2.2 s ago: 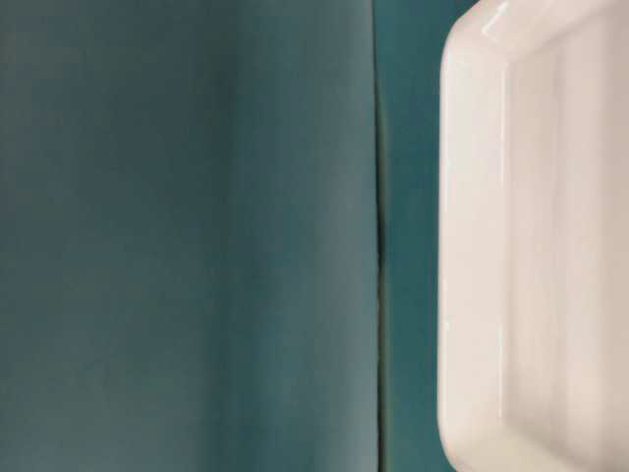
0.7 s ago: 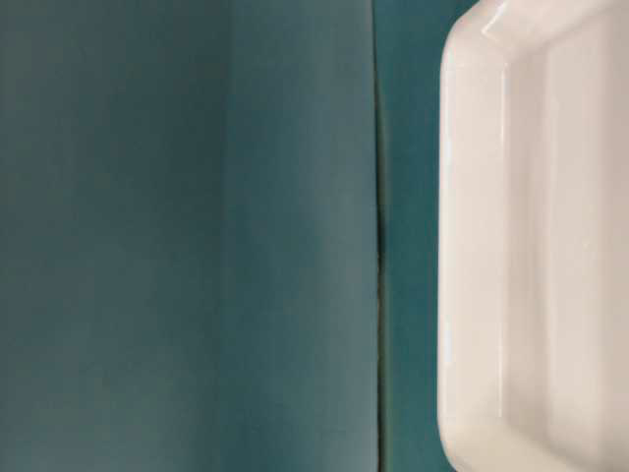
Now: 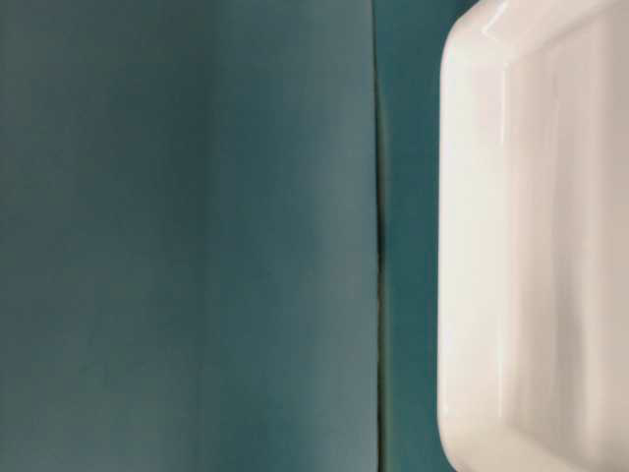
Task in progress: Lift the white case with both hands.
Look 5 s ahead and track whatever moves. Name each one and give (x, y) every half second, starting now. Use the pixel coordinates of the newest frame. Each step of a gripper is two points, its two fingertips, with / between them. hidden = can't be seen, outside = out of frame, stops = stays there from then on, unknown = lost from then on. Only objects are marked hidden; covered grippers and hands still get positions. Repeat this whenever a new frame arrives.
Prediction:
white plastic case: (552, 238) (552, 238) (552, 238) (552, 238) (552, 238) (549, 238) (537, 237) (498, 235) (399, 234) (299, 235) (220, 236)
right gripper: outside outside outside outside (487, 13)/(336, 0) (529, 4)/(364, 0) outside outside outside outside outside

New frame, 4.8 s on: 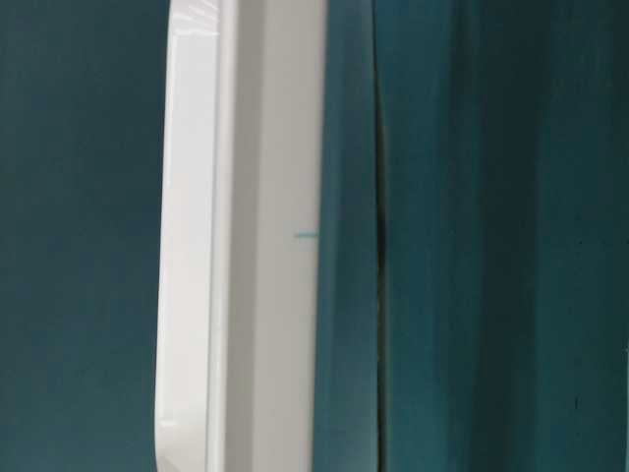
white plastic case: (241, 234) (188, 238) (101, 238) (25, 235) (4, 219) (0, 211) (4, 212) (74, 216) (302, 225) (417, 228) (497, 232)
left gripper: outside outside outside outside outside outside outside outside outside (379, 467)/(201, 470) (439, 468)/(251, 470)

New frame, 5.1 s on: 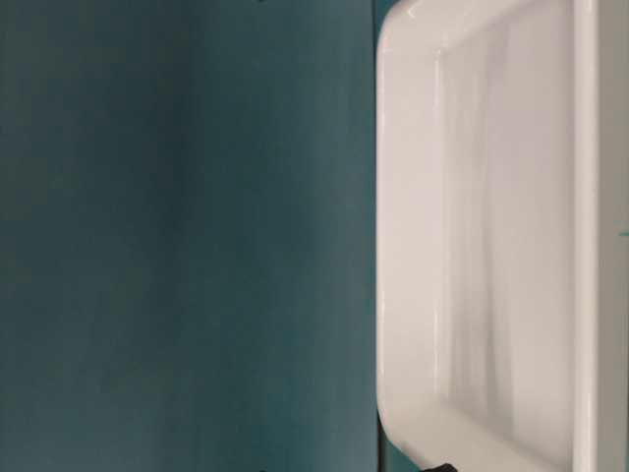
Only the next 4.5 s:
white plastic case: (511, 233) (527, 239) (537, 238) stops
left gripper: (453, 468)/(263, 470) (470, 469)/(288, 470) (487, 467)/(307, 465) (490, 466)/(311, 463) (490, 465)/(311, 461) outside outside outside outside outside
right gripper: (452, 0)/(261, 0) (488, 6)/(301, 18) (499, 8)/(316, 23) (501, 9)/(323, 23) (499, 10)/(327, 21) (447, 8)/(278, 12) (394, 7)/(230, 2) outside outside outside

